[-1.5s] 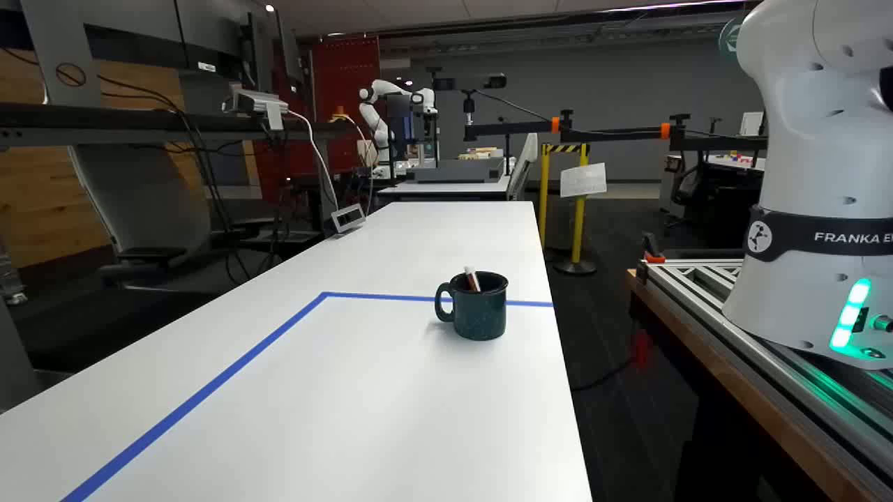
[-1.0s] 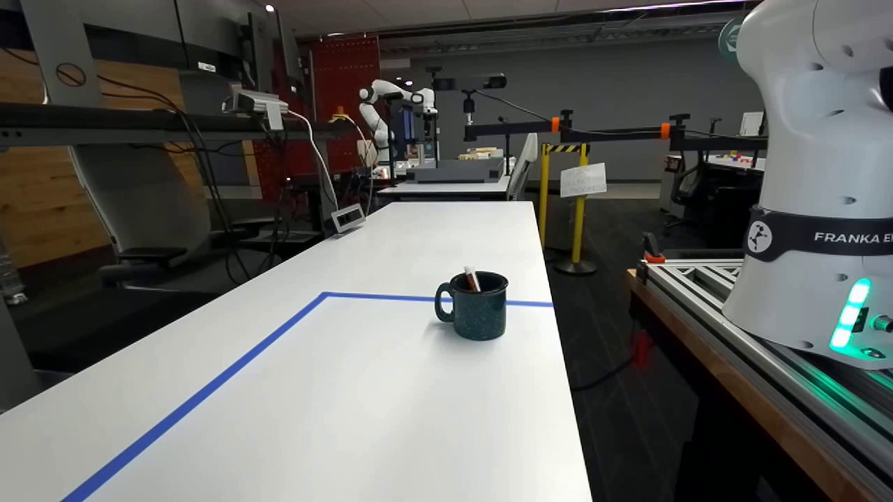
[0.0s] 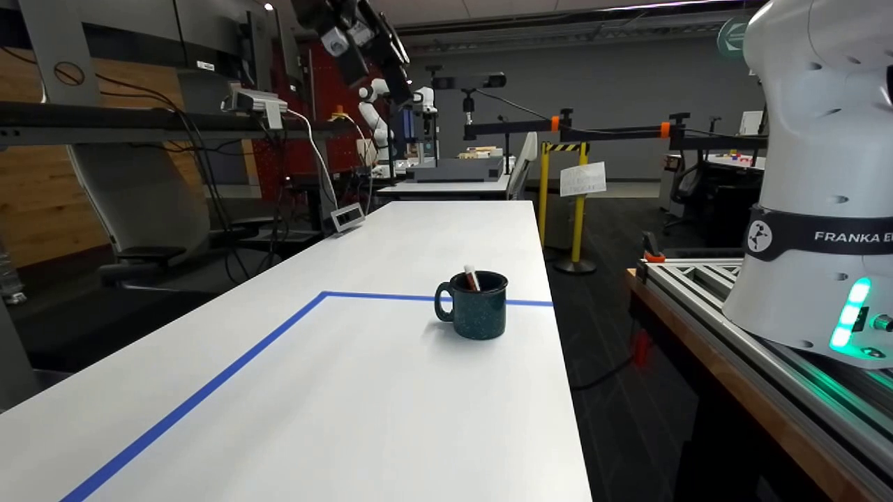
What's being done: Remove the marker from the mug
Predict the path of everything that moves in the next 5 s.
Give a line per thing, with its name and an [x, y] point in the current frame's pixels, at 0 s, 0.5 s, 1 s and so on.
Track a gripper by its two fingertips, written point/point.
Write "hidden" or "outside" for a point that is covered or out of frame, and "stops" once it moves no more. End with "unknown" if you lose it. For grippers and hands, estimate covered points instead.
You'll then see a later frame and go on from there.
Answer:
gripper: [406, 105]/[364, 87] [420, 161]/[370, 155] [445, 204]/[394, 212] [460, 231]/[412, 245] [466, 241]/[422, 258] [473, 253]/[432, 272] [479, 258]/[439, 277] [479, 263]/[448, 278] [472, 271]/[459, 277] stops

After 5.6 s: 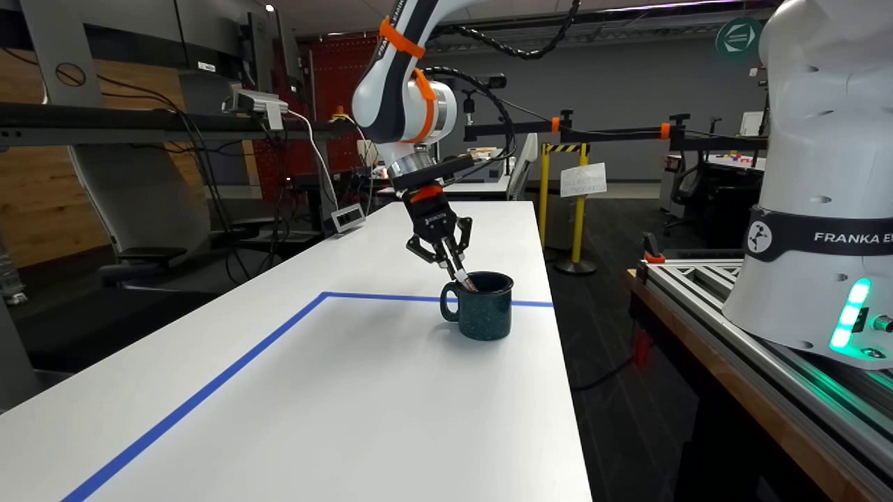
gripper: [464, 275]/[458, 278] [471, 272]/[448, 282] [460, 277]/[458, 277] [469, 268]/[444, 280] [477, 254]/[439, 274] [486, 257]/[448, 279] [487, 257]/[450, 279] [488, 259]/[457, 277] [482, 264]/[465, 274] stops

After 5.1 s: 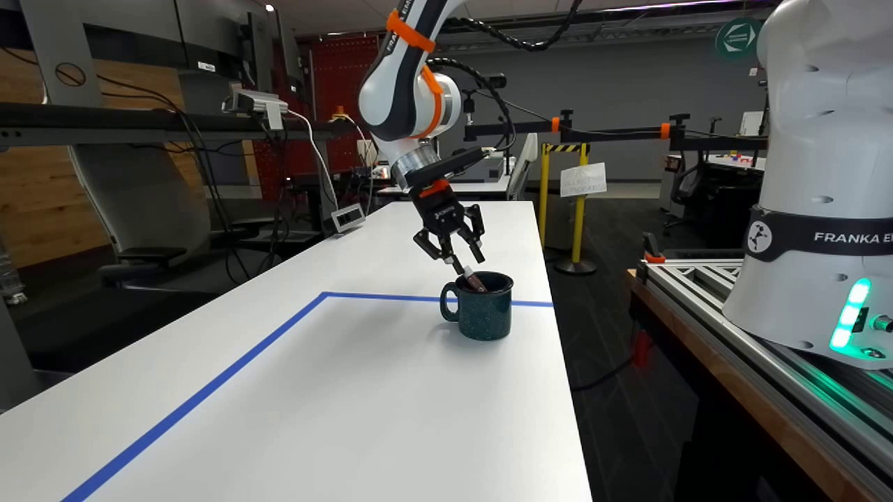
red and white marker: [484, 296] [484, 296] [484, 294] [479, 283] [473, 253] [452, 232] [428, 252] [410, 282] [403, 315] [406, 340] [412, 345]
gripper: [482, 261]/[464, 273] [477, 263]/[462, 272] [474, 268]/[466, 274] [470, 261]/[462, 266] [467, 230]/[458, 234] [451, 204]/[441, 206] [424, 228]/[413, 229] [409, 258]/[397, 260] [399, 290]/[388, 294] [399, 313]/[388, 319] [404, 321]/[395, 328]

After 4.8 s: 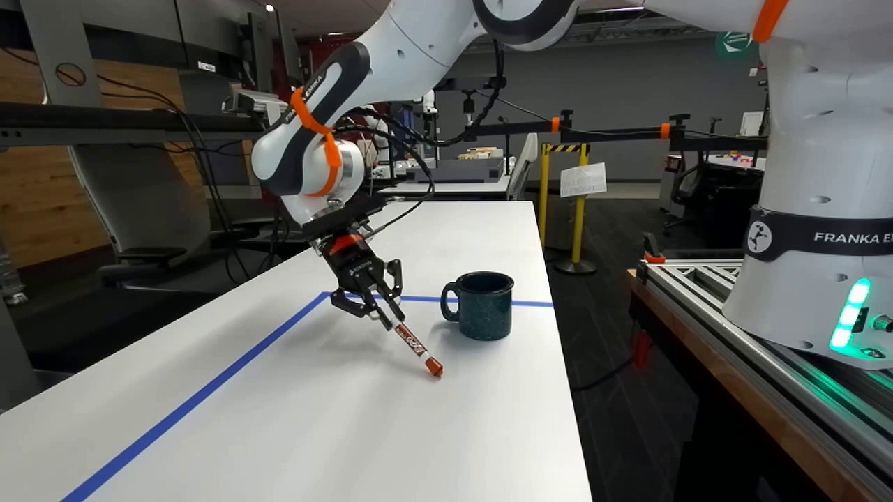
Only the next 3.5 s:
gripper: [405, 320]/[395, 326] [395, 320]/[386, 328] [363, 316]/[333, 340] [347, 292]/[305, 318] [333, 261]/[289, 285] [362, 234]/[325, 255] [371, 219]/[337, 239] [372, 220]/[337, 239]

